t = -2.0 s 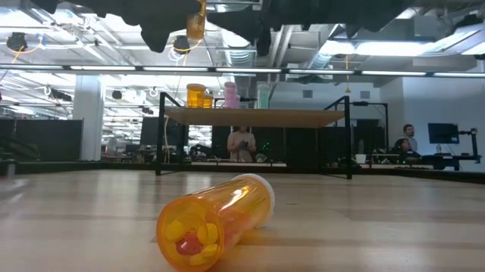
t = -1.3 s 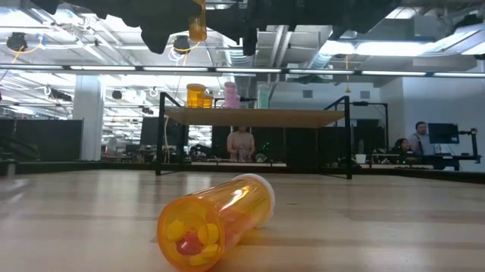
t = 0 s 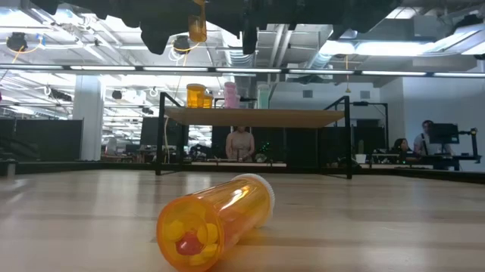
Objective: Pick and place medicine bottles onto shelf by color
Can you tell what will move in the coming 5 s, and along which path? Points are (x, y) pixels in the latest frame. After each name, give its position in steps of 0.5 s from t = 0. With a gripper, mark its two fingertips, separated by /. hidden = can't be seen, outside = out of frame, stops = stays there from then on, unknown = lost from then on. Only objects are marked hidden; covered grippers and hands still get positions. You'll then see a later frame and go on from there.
orange pill bottle: (197, 20) (201, 24) (233, 45) (266, 65) (287, 85) (292, 101) (292, 102) stops
robot's left gripper: (203, 23)/(201, 12) (194, 37)/(190, 19) (182, 37)/(177, 19) (183, 35)/(179, 16) (183, 35)/(179, 17) (183, 35)/(179, 17) (184, 34)/(179, 15) (189, 38)/(184, 20) (189, 40)/(185, 22) (189, 40)/(185, 22) (189, 32)/(181, 8)
robot's right gripper: outside/(192, 11) (192, 2)/(195, 17) outside/(229, 9) (269, 42)/(274, 48) (280, 80)/(286, 84) (284, 96)/(291, 99) (285, 100)/(293, 103) (283, 100)/(293, 104) (288, 97)/(299, 101) (301, 77)/(310, 83) outside/(297, 15)

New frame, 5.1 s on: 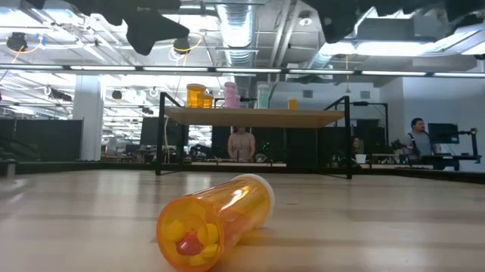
orange pill bottle with white cap: (215, 222) (215, 222) (215, 222) (215, 222) (205, 223) (211, 222) (213, 222) (211, 222) (210, 222) (215, 222) (221, 219)
robot's left gripper: (188, 31)/(180, 7) (187, 31)/(178, 6) (187, 33)/(177, 9) (186, 34)/(177, 10) (186, 36)/(176, 12) (185, 36)/(176, 12) (184, 34)/(174, 10) (178, 28)/outside outside (161, 3)/outside (160, 5)/outside
robot's right gripper: outside/(298, 0) (261, 45)/(230, 77) (285, 167)/(239, 176) (277, 182)/(231, 183) (262, 234)/(210, 225) (212, 102)/(201, 132) (180, 30)/(197, 76) (138, 72)/(176, 117) (121, 50)/(176, 114) (165, 108)/(215, 150) (237, 236)/(266, 223)

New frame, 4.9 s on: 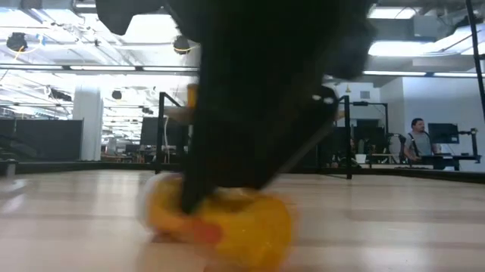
orange pill bottle with white cap: (220, 223) (225, 207) (199, 194) (170, 180) (141, 167) (120, 163) (173, 92) (230, 18) (233, 4) stops
robot's left gripper: (160, 4)/outside (159, 7)/outside (160, 7)/outside (154, 3)/outside (153, 7)/outside (152, 10)/outside (151, 11)/outside outside outside outside (235, 12)/outside
robot's right gripper: (196, 210)/(239, 210) (297, 246)/(299, 222) (296, 239)/(295, 227) (197, 194)/(211, 188) (182, 198)/(195, 192) (148, 191)/(167, 188) (203, 127)/(214, 129) (228, 13)/(231, 32) outside/(225, 7) stops

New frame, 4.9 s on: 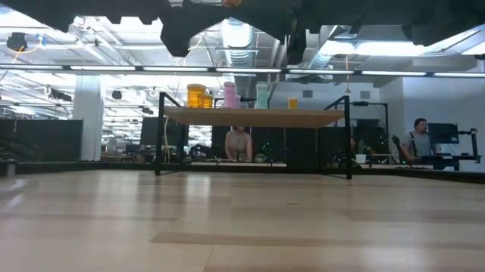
orange pill bottle with white cap: (231, 1) (231, 2) (231, 2) (231, 2) (226, 5) (205, 19) (203, 21) stops
robot's left gripper: (232, 9)/outside (237, 2)/outside outside outside outside (213, 22)/(209, 9) (210, 29)/(206, 16) (210, 30)/(206, 17) stops
robot's right gripper: outside/(225, 9) outside/(225, 10) outside/(225, 10) outside/(225, 11) outside/(225, 25) outside/(224, 32) outside/(207, 13) outside/(201, 20) outside/(201, 19) (193, 1)/(199, 19) (193, 2)/(199, 19)

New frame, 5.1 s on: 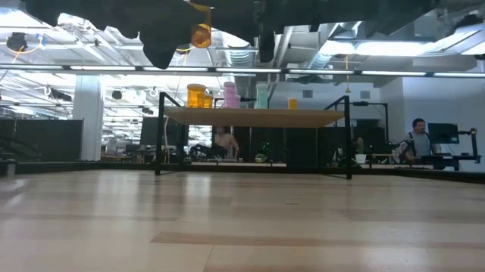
orange pill bottle with white cap: (201, 23) (201, 25) (236, 15) (277, 41) (293, 72) (293, 88) (293, 99) stops
robot's left gripper: (208, 33)/(204, 20) (209, 37)/(202, 17) (187, 29)/(179, 7) (180, 20)/outside (183, 16)/outside (170, 18)/outside (168, 15)/outside stops
robot's right gripper: (193, 2)/(199, 19) (193, 2)/(199, 19) outside/(229, 0) (267, 26)/(272, 34) (285, 62)/(292, 66) (285, 79)/(291, 83) (285, 90)/(292, 93) (288, 96)/(295, 98) (287, 96)/(296, 99) (289, 97)/(298, 100) (290, 101)/(299, 104)

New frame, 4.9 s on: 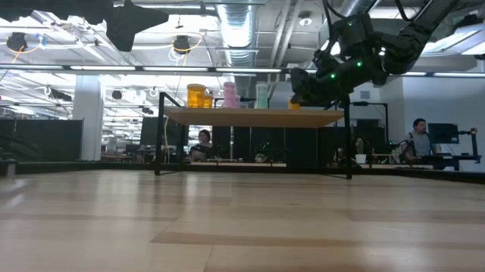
wooden shelf with black frame: (254, 127) (254, 127) (254, 127) (259, 127) (264, 127) stops
robot's left gripper: (168, 16)/outside (168, 16)/outside (168, 17)/outside (168, 18)/outside (168, 18)/outside (163, 26)/(150, 3) outside outside outside outside (21, 192)/outside
robot's right gripper: (290, 101)/(299, 104) (289, 101)/(299, 104) (287, 102)/(299, 105) (297, 103)/(309, 106) (297, 86)/(309, 91) (292, 70)/(302, 77) (293, 15)/(294, 34) outside/(284, 2) outside outside outside/(281, 2)

